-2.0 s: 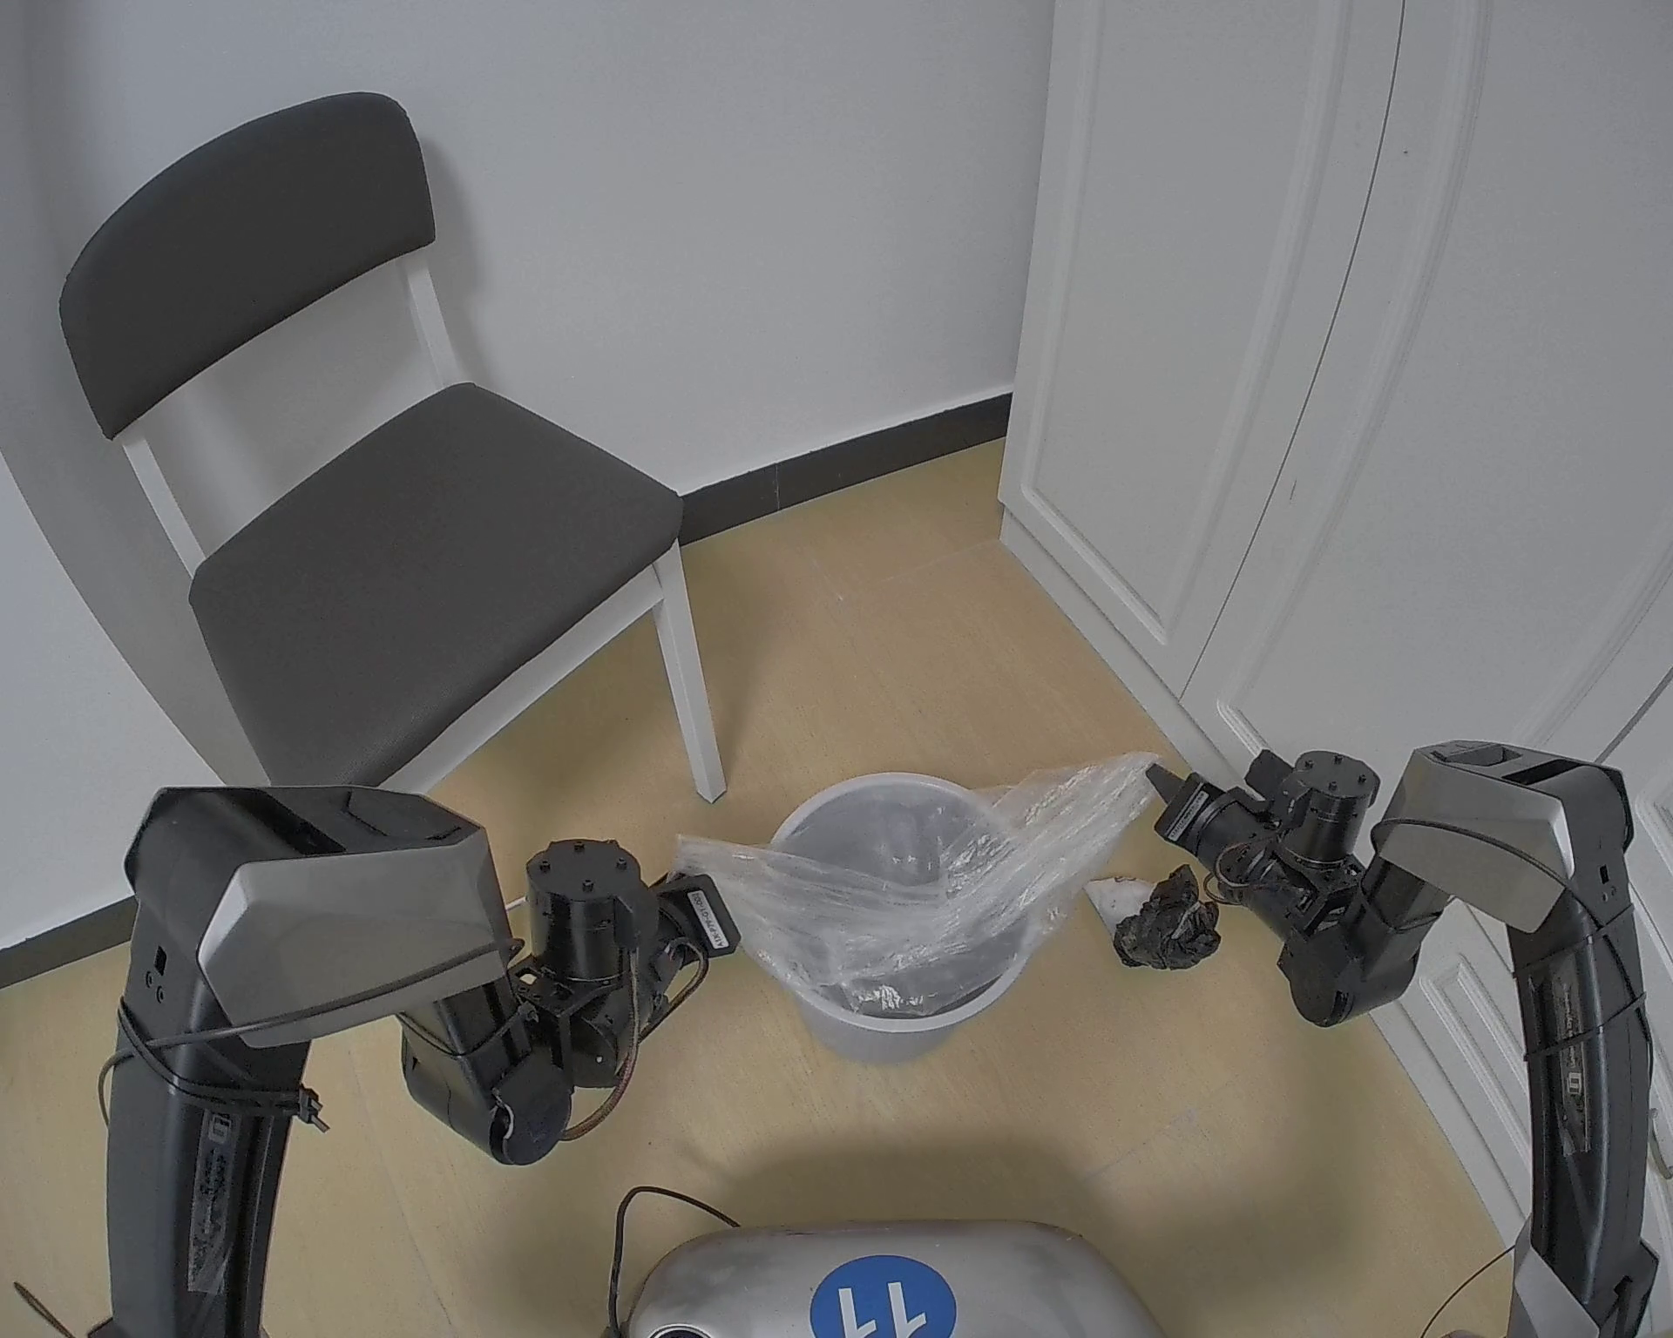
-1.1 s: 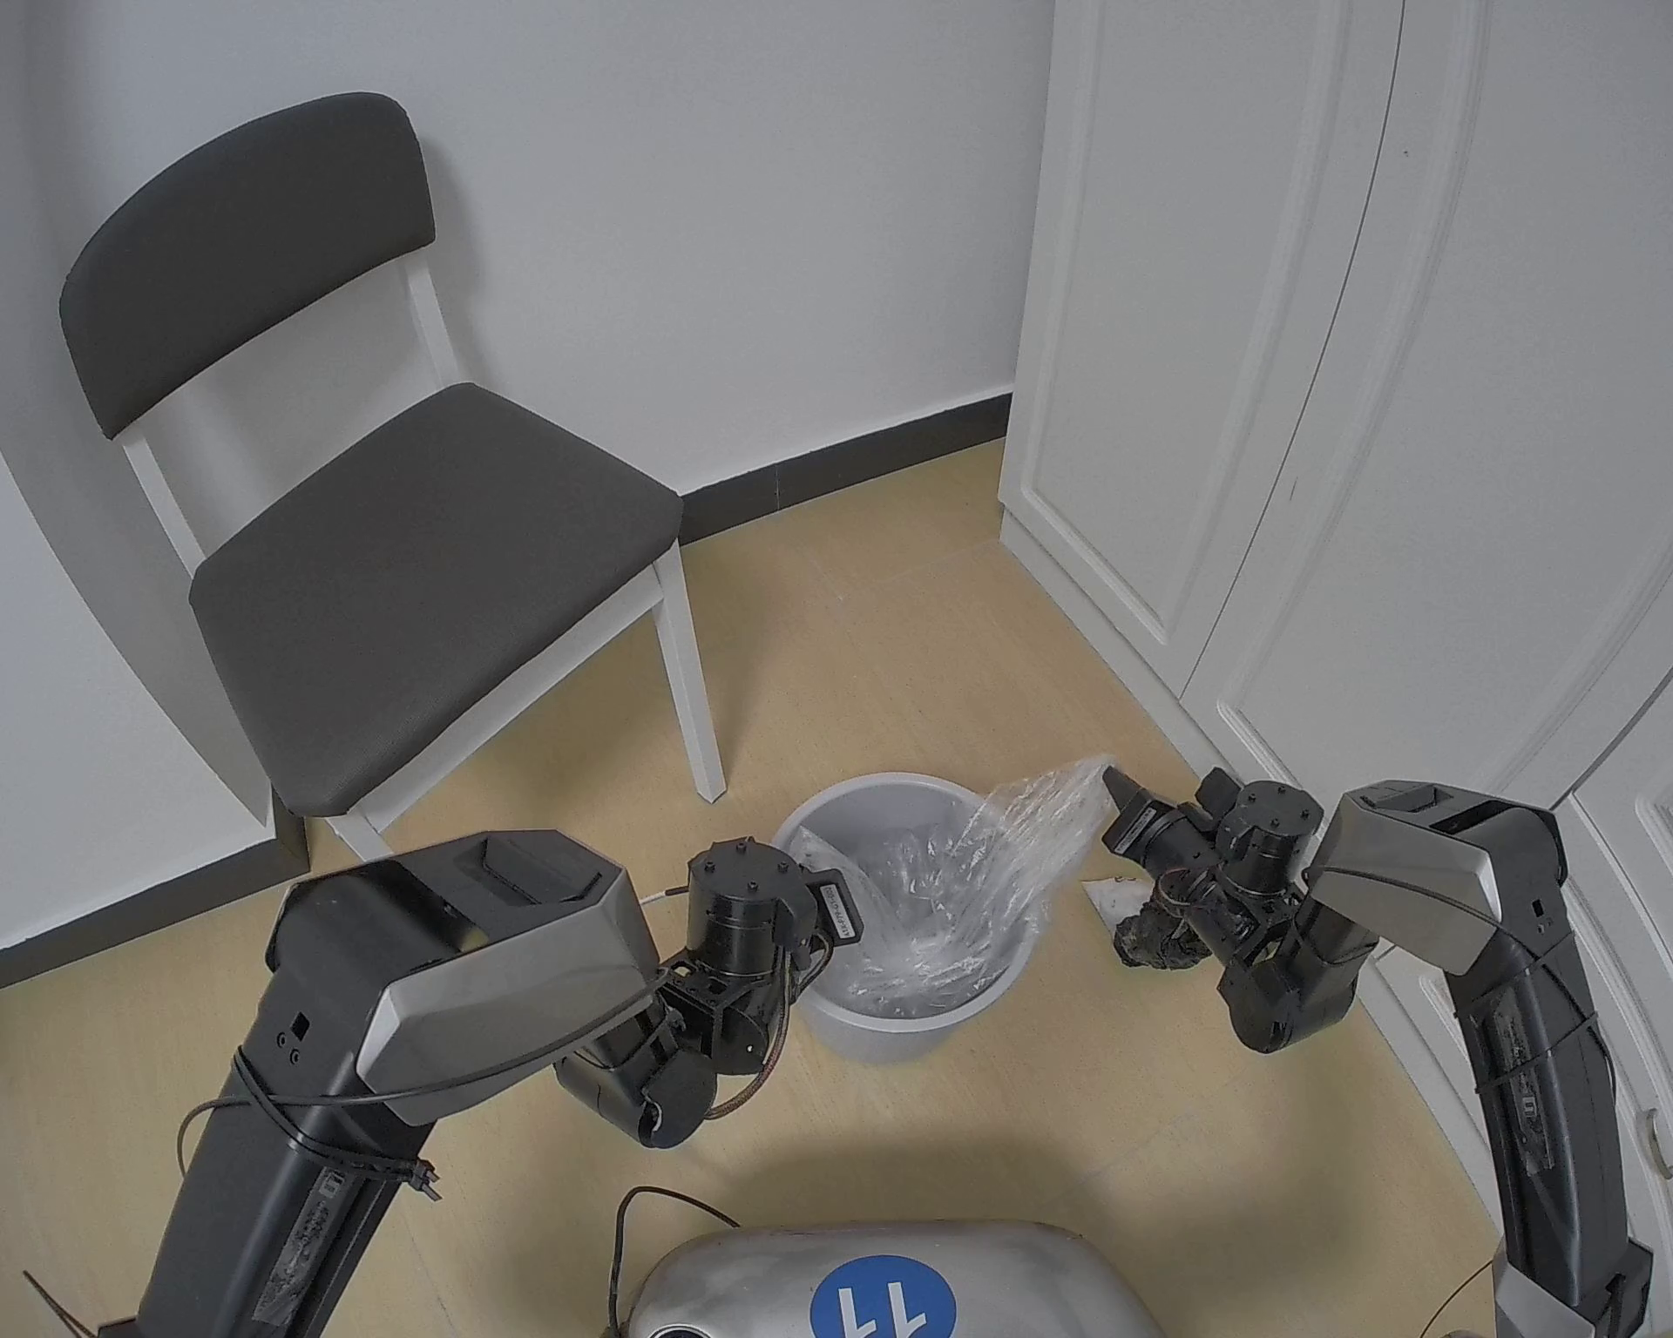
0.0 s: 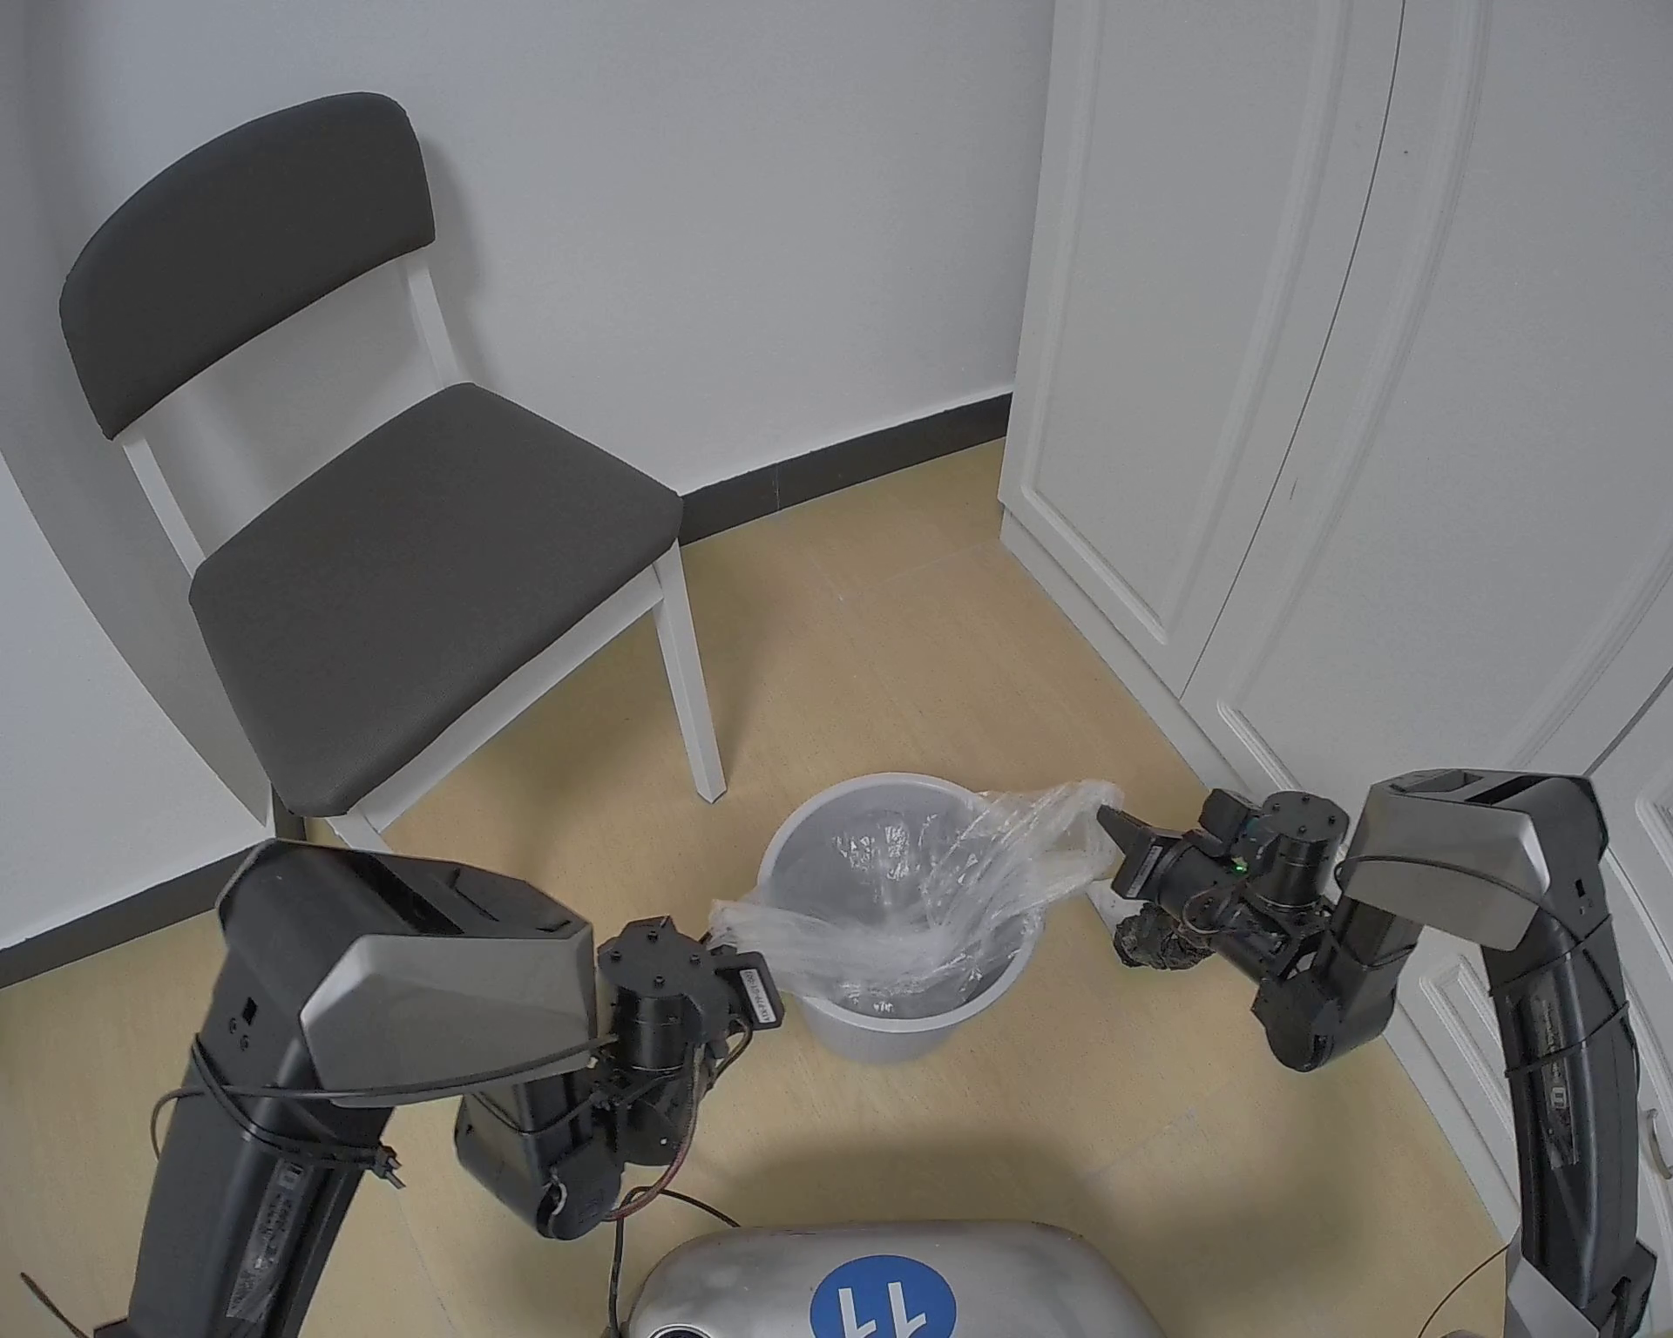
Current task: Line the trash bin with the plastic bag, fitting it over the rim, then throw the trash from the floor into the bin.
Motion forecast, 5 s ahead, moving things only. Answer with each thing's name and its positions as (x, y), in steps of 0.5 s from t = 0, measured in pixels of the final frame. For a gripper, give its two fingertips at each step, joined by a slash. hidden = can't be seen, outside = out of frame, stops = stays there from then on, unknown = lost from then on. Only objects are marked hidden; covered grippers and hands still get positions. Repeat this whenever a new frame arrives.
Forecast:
clear plastic bag: (917, 907) (912, 926) (907, 945) (904, 947) (902, 949) (899, 952) (898, 960) (897, 969) (906, 958) (909, 937) (905, 916)
robot's left gripper: (721, 934)/(728, 932) (663, 980)/(670, 979) (664, 1031)/(670, 1031) (635, 1058)/(642, 1058) (628, 1079)/(635, 1079) (661, 1033)/(668, 1034) (654, 1087)/(661, 1088) (626, 1120)/(633, 1122) (631, 1082)/(638, 1083) (662, 1027)/(669, 1028) (656, 988)/(662, 988)
robot's right gripper: (1103, 814)/(1107, 814) (1175, 862)/(1178, 862) (1203, 902)/(1206, 902) (1214, 915)/(1216, 915) (1196, 926)/(1199, 925) (1164, 909)/(1167, 908) (1182, 908)/(1185, 907) (1197, 937)/(1201, 935) (1215, 929)/(1218, 927) (1200, 887)/(1203, 887) (1169, 819)/(1172, 820)

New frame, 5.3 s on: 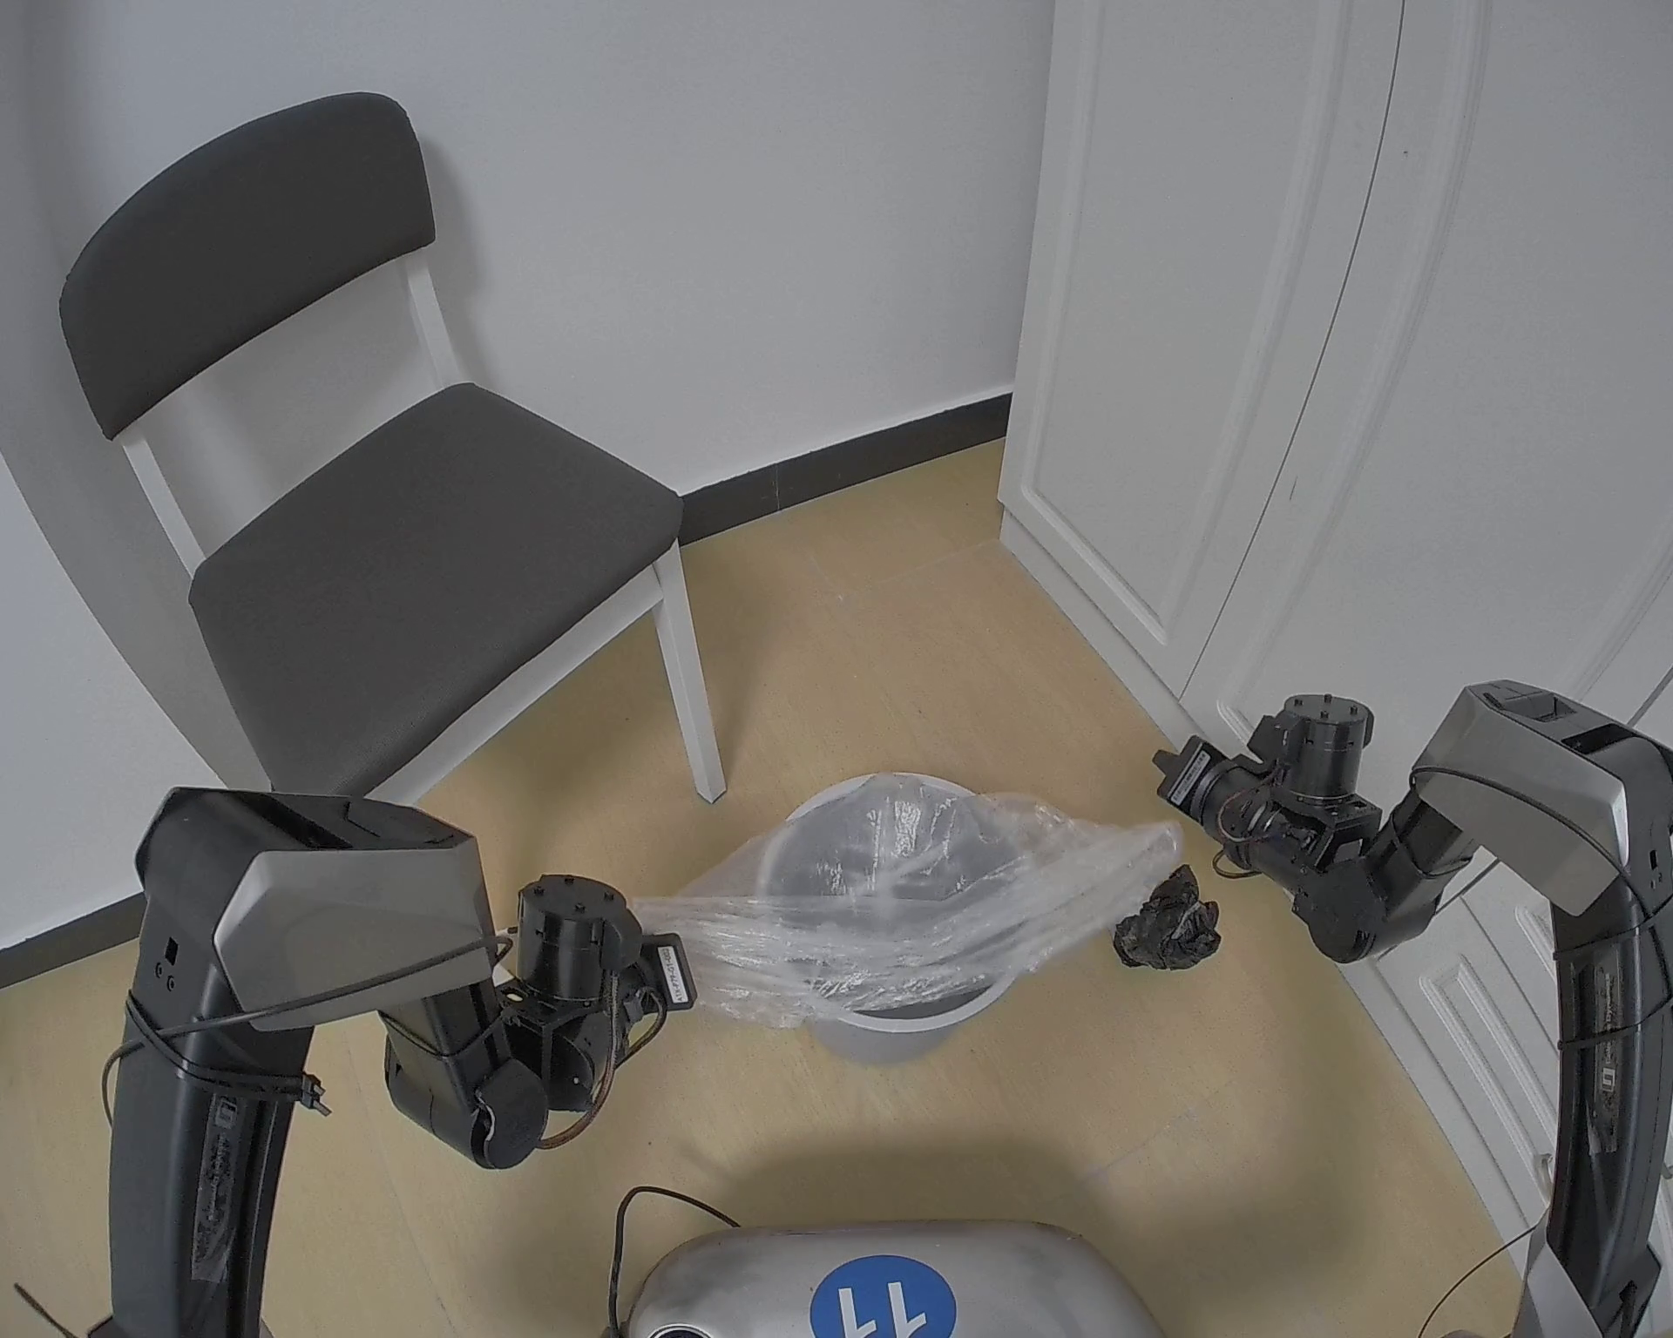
clear plastic bag: (902, 904) (902, 906) (905, 926) (910, 943) (920, 941) (925, 941) (925, 941) (925, 941) (925, 941) (916, 934) (908, 917)
robot's left gripper: (639, 935)/(646, 934) (629, 918)/(635, 917) (659, 1019)/(666, 1019) (673, 1048)/(680, 1048) (627, 1066)/(726, 1073) (598, 1068)/(725, 1084) (596, 1068)/(722, 1085) (596, 1068)/(723, 1086) (597, 1069)/(724, 1087) (589, 1049)/(719, 1065) (602, 998)/(731, 1002)
robot's right gripper: (1159, 758)/(1162, 761) (1159, 721)/(1163, 724) (1136, 804)/(1141, 805) (1056, 879)/(1061, 878) (957, 927)/(1021, 900) (934, 1021)/(1016, 919) (961, 1058)/(1021, 944) (931, 1027)/(994, 922) (961, 967)/(964, 961) (961, 887)/(965, 881) (944, 781)/(949, 777)

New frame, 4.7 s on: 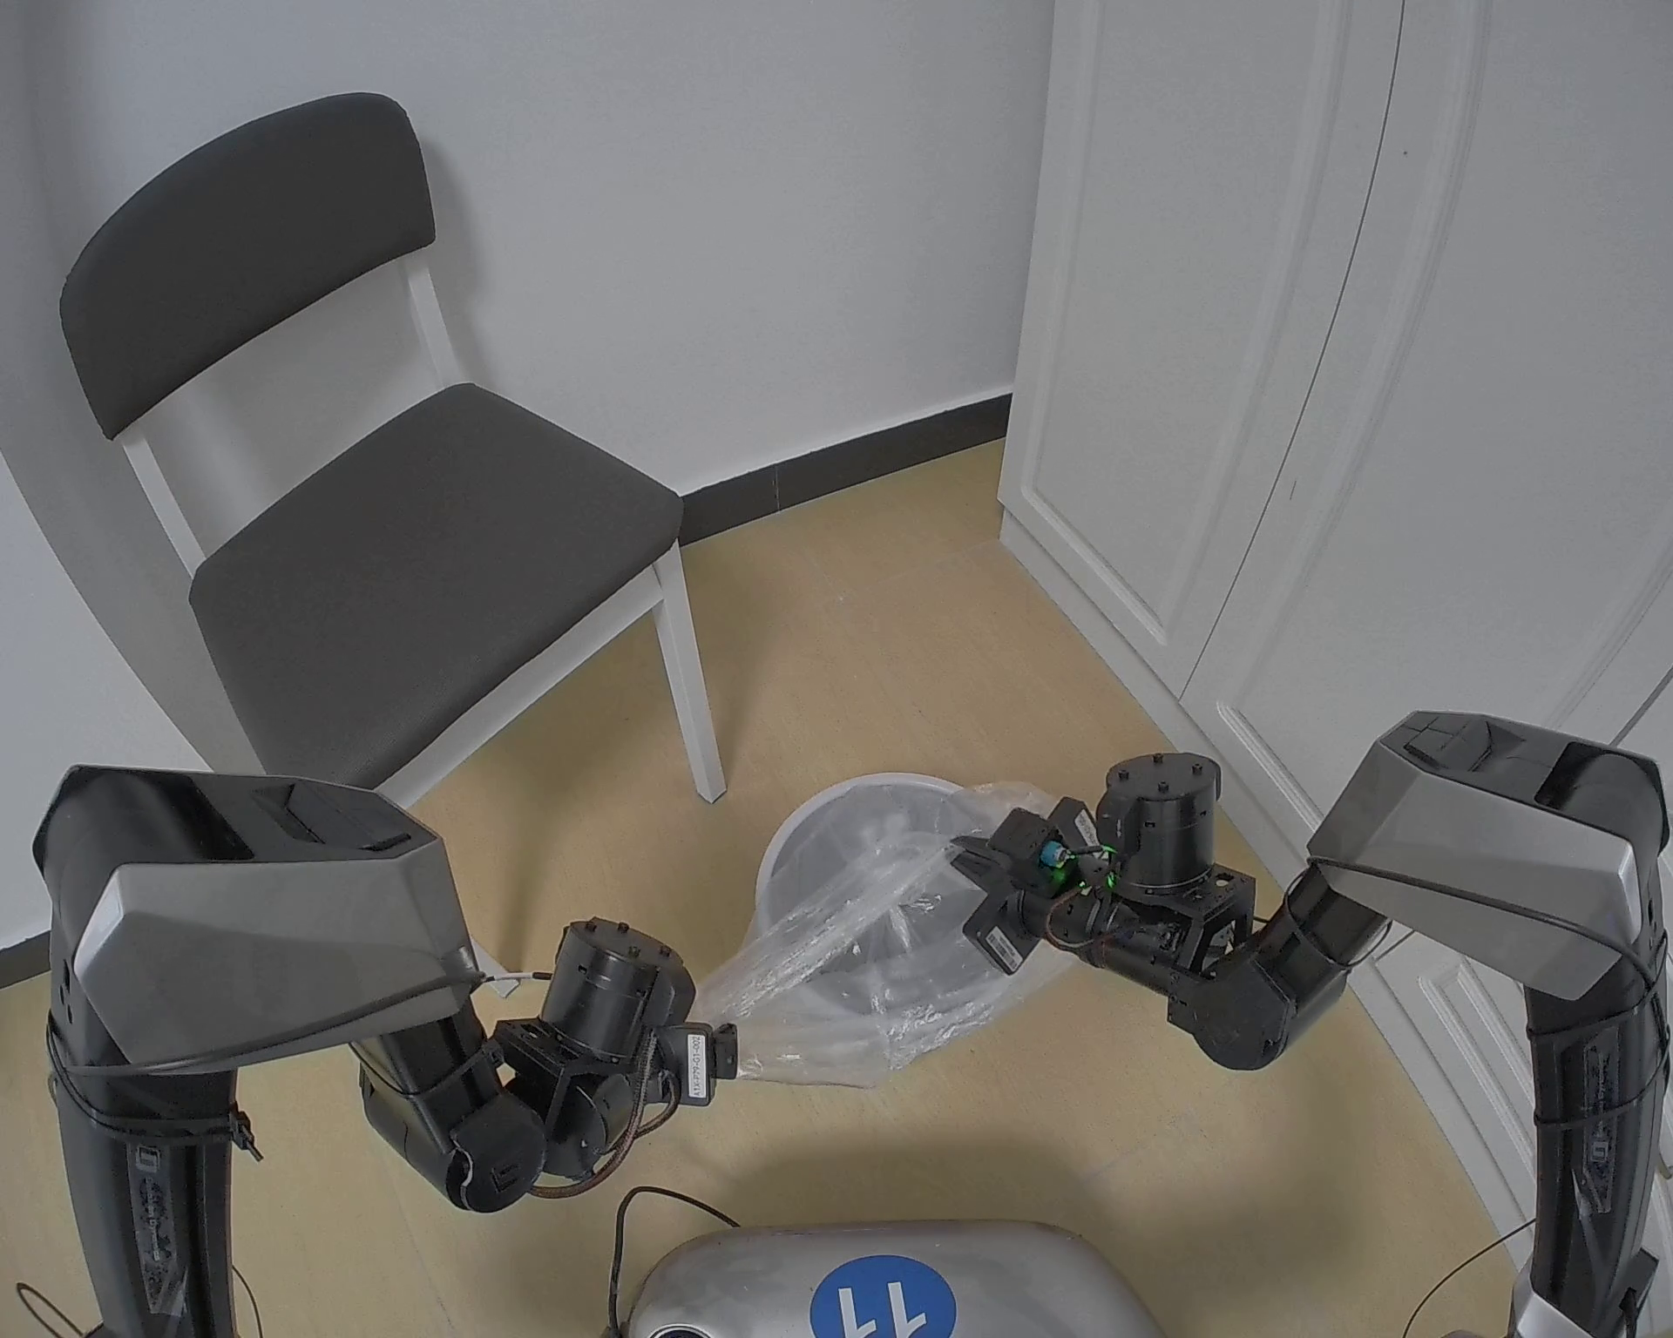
clear plastic bag: (910, 930) (908, 911) (913, 914) (923, 929) (910, 920) (904, 912) (900, 890) stops
robot's left gripper: (595, 1019)/(724, 1030) (604, 982)/(732, 980) (606, 966)/(732, 955) (607, 972)/(732, 962) (585, 968)/(710, 958) (576, 959)/(701, 948) (580, 952)/(706, 942) (590, 924)/(717, 918) (586, 938)/(713, 941) (614, 956)/(745, 974) (655, 895)/(782, 926)
robot's right gripper: (953, 851)/(958, 846) (934, 743)/(939, 739) (930, 781)/(935, 778) (915, 841)/(919, 838) (852, 831)/(857, 829) (852, 777)/(857, 775) (876, 723)/(882, 721) (849, 715)/(925, 686) (830, 761)/(938, 714) (882, 831)/(993, 786) (1015, 810)/(1117, 787)

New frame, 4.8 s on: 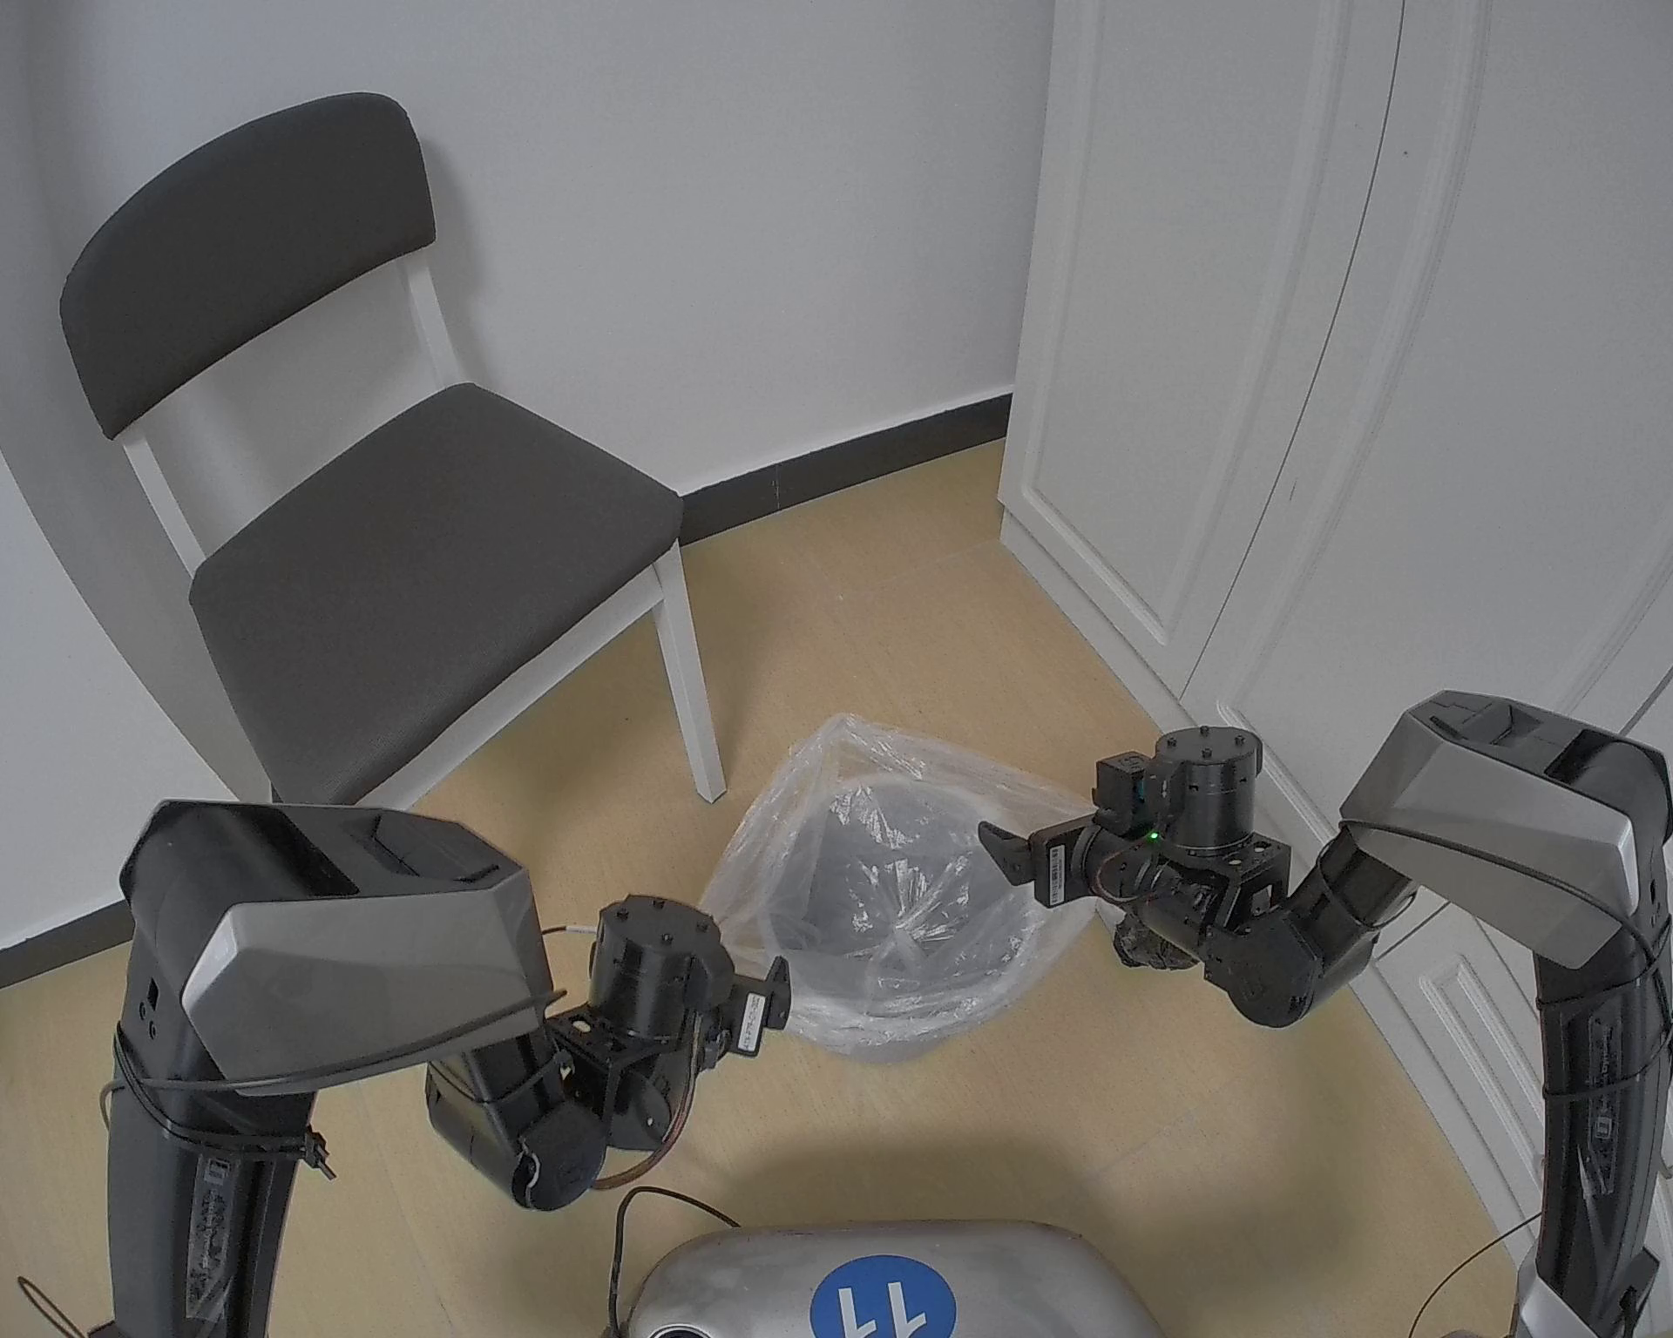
clear plastic bag: (897, 889) (899, 883) (902, 868) (900, 874) (895, 892) (892, 901) (894, 902) (894, 902) (894, 907) (894, 915) (900, 923)
robot's left gripper: (643, 931)/(773, 963) (634, 851)/(756, 875) (617, 787)/(732, 800) (601, 791)/(711, 802) (594, 822)/(699, 836) (583, 842)/(697, 852) (666, 874)/(794, 902) (702, 899)/(824, 936) (709, 951)/(827, 993) (690, 1024)/(809, 1072) (739, 998)/(864, 1048)
robot's right gripper: (989, 827)/(1096, 795) (1019, 815)/(1116, 800) (1022, 789)/(1111, 791) (1025, 785)/(1108, 797) (1021, 809)/(1103, 822) (1035, 804)/(1118, 818) (1050, 759)/(1136, 776) (1079, 737)/(1163, 756) (1083, 733)/(1166, 752) (1084, 729)/(1168, 748) (1090, 718)/(1174, 738)

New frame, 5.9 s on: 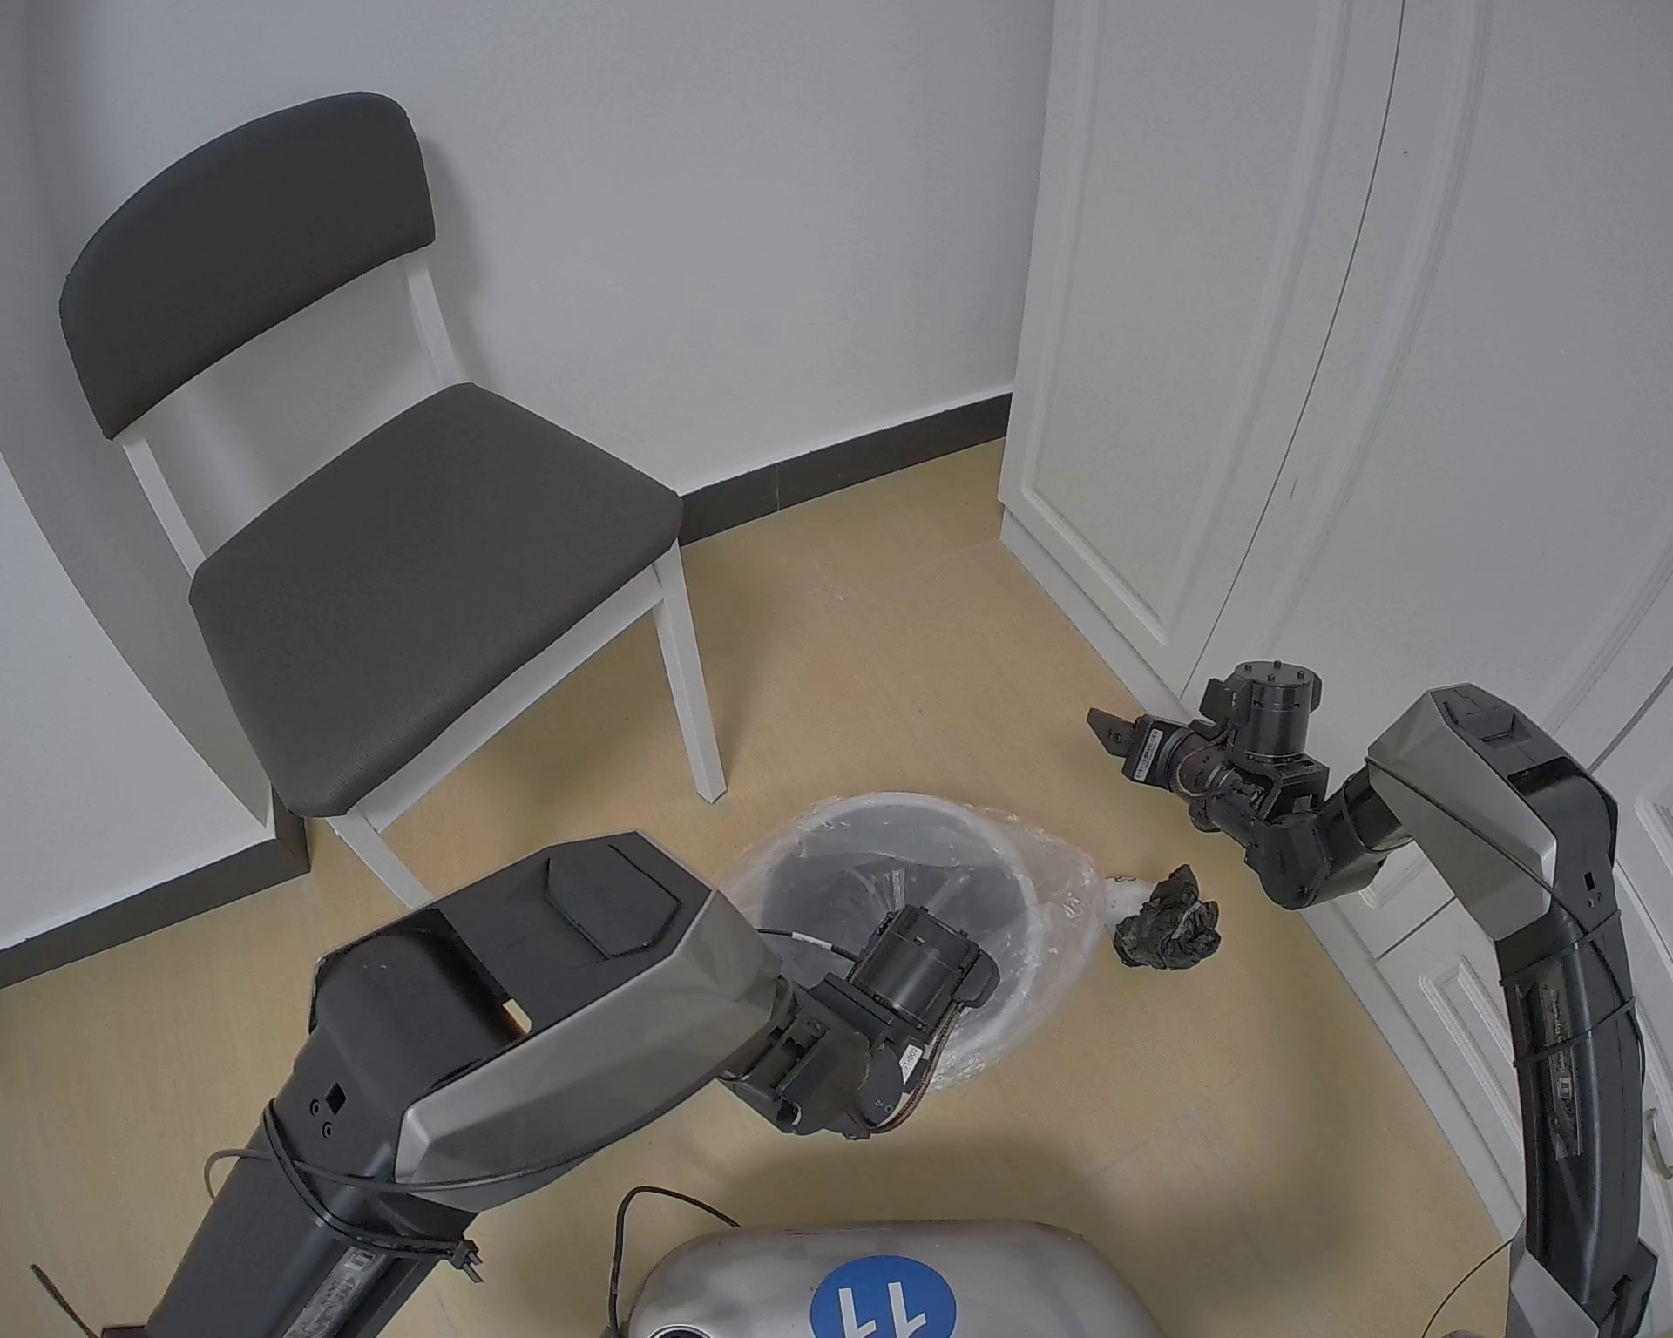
robot's left gripper: (770, 997)/(881, 1049) (771, 1000)/(883, 1052) (773, 979)/(889, 1026) (776, 982)/(890, 1031) (773, 983)/(879, 1044) (772, 995)/(880, 1054) (741, 994)/(869, 1043) (672, 930)/(826, 955) (556, 882)/(728, 900) (460, 850)/(640, 877) (418, 825)/(600, 849)
robot's right gripper: (1095, 715)/(1178, 736) (1094, 717)/(1178, 737) (1094, 718)/(1178, 738) (1094, 717)/(1177, 737) (1085, 743)/(1168, 756) (1071, 822)/(1154, 804) (1062, 959)/(1135, 878) (1053, 1020)/(1118, 930) (1034, 1050)/(1100, 961) (1015, 1039)/(1069, 941) (1002, 1012)/(1018, 981)

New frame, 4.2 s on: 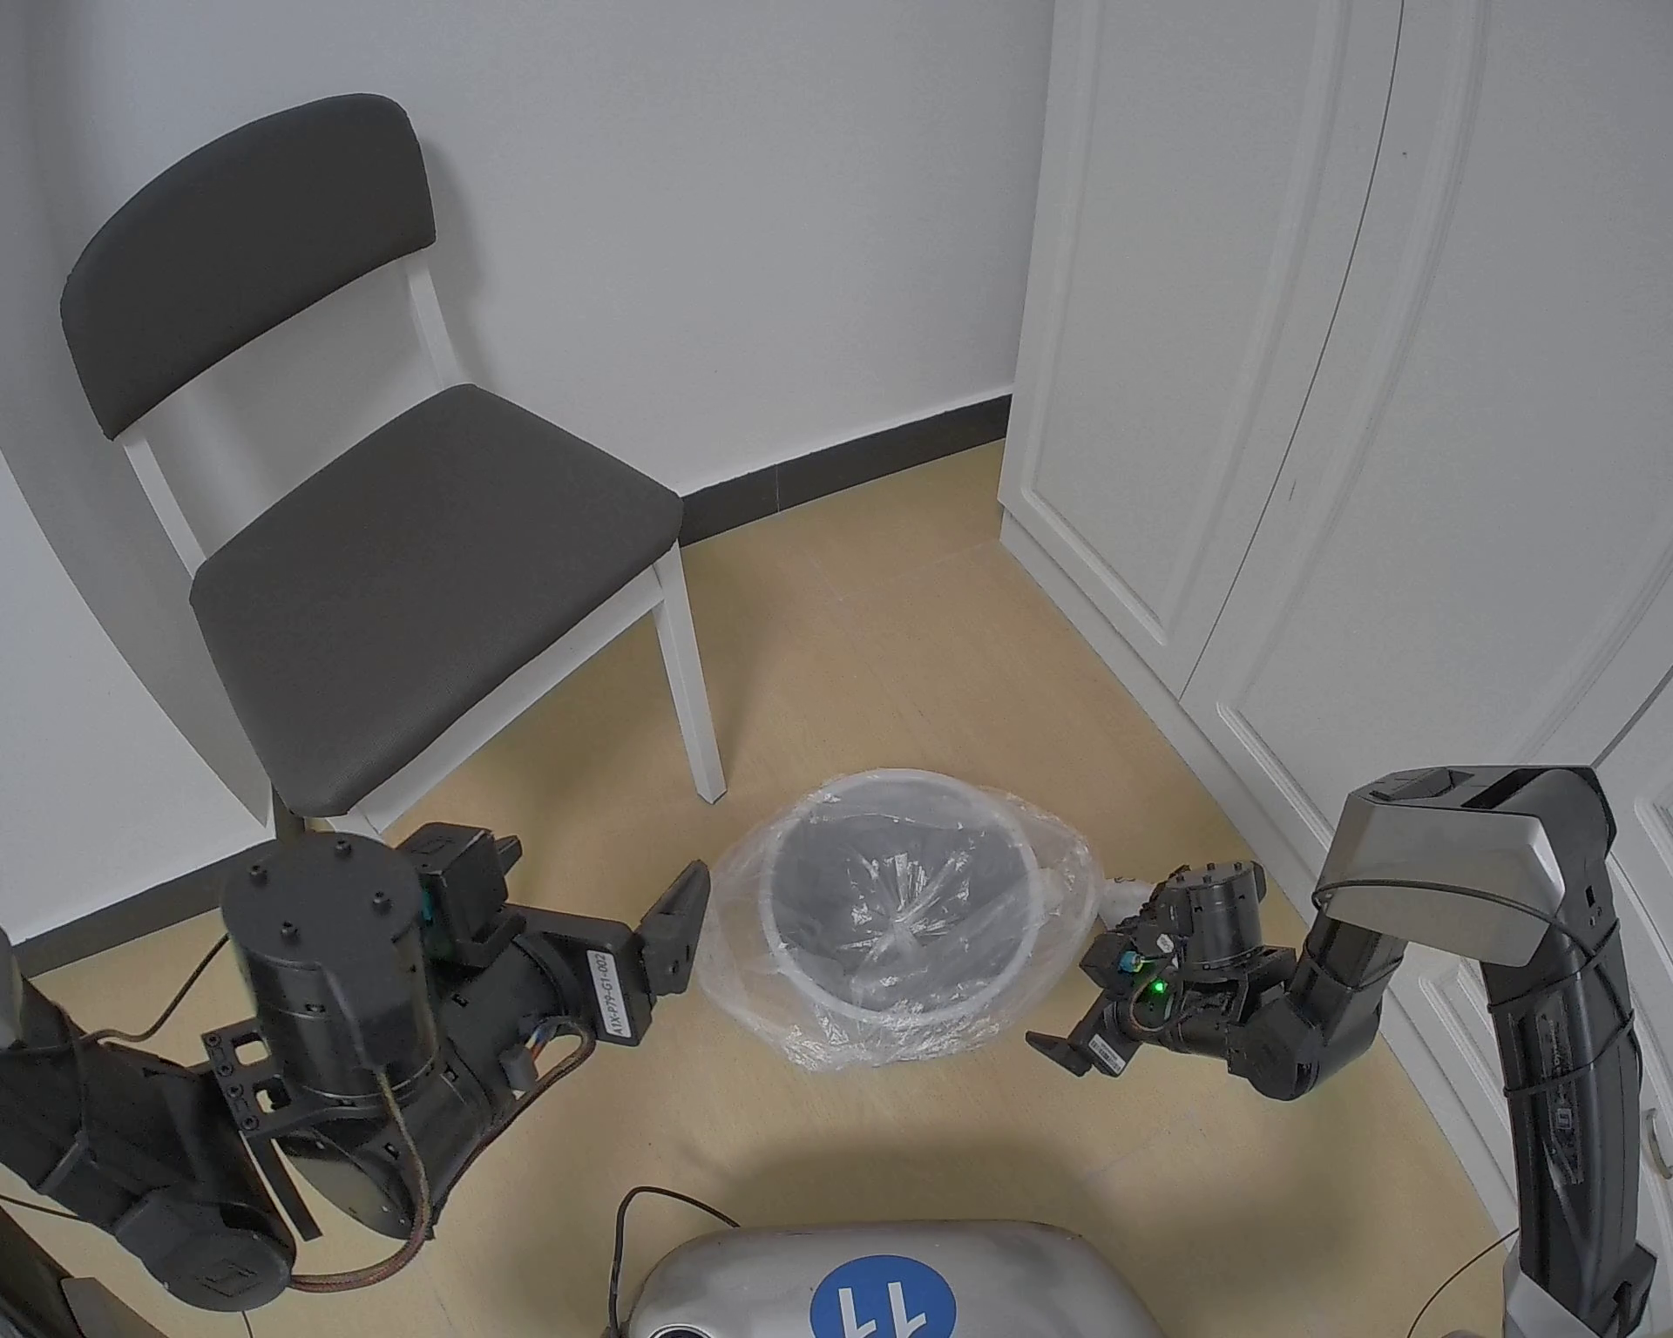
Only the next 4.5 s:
robot's left gripper: (517, 851)/(694, 872) (435, 839)/(616, 866) (415, 823)/(596, 847) (421, 849)/(601, 879) (434, 873)/(613, 909) (436, 878)/(614, 914) (442, 885)/(619, 922) (458, 887)/(634, 921) stops
robot's right gripper: (1035, 1035)/(1100, 944) (991, 1059)/(1040, 958) (1024, 996)/(1027, 991) (1093, 1004)/(1095, 999) (1066, 1060)/(1068, 1054) (1073, 1053)/(1075, 1047) (1105, 987)/(1107, 982) (1095, 932)/(1098, 927) (1072, 901)/(1076, 893) (1079, 972)/(1127, 878)

